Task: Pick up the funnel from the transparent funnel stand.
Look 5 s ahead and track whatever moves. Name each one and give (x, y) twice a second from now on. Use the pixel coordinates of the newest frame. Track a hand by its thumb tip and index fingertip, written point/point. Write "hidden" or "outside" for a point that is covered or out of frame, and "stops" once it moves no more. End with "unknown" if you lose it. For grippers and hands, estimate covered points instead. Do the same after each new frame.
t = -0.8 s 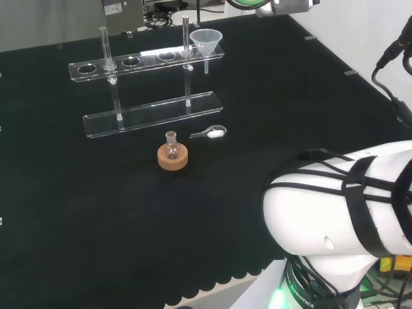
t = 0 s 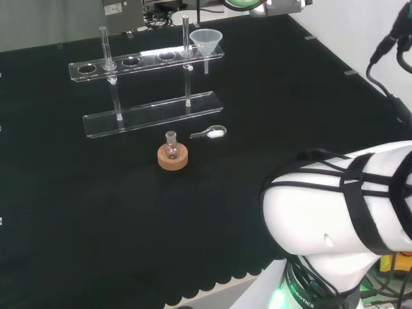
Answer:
five-fingered robot hand: outside outside outside outside outside (197, 30)/(212, 8) (195, 35)/(211, 13) (194, 41)/(210, 19) (196, 46)/(209, 24) (197, 50)/(208, 26) (199, 51)/(207, 29)

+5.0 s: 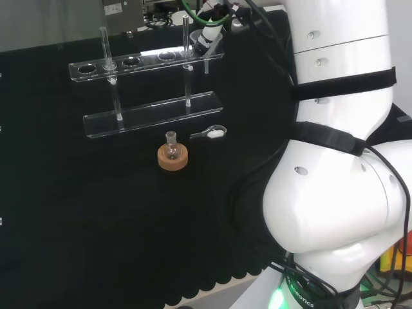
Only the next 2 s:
translucent plastic funnel: (206, 44) (207, 44) (207, 36) (208, 29) (208, 24)
five-fingered robot hand: (199, 51)/(207, 29) (202, 52)/(205, 32) (202, 44)/(206, 24) (202, 36)/(207, 16) (202, 31)/(208, 11)

